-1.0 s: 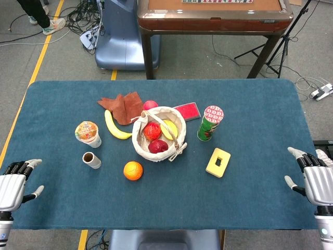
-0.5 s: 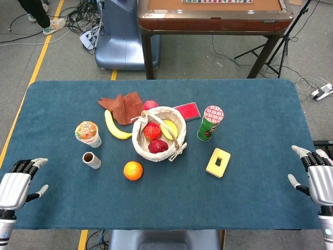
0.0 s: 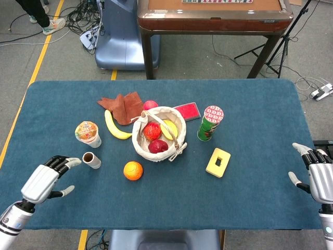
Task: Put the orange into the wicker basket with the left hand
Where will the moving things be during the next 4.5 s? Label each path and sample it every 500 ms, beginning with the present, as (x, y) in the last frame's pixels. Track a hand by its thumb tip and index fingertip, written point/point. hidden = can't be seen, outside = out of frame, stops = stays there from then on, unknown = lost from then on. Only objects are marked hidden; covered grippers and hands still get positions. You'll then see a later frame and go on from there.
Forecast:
orange: (133, 171) (133, 171) (133, 171) (133, 171) (131, 170) (130, 163) (138, 152) (144, 143) (145, 139) (145, 139)
left robot hand: (73, 186)/(81, 162) (103, 190)/(117, 167) (120, 188)/(137, 164) (125, 183)/(141, 161) (128, 180)/(139, 161) (129, 174)/(139, 155) (138, 164)/(146, 142) (141, 154)/(149, 128) (113, 154)/(116, 121) (82, 160)/(81, 126)
right robot hand: (290, 173)/(293, 144) (292, 173)/(296, 144) (295, 173)/(299, 144) (297, 174)/(302, 145) stops

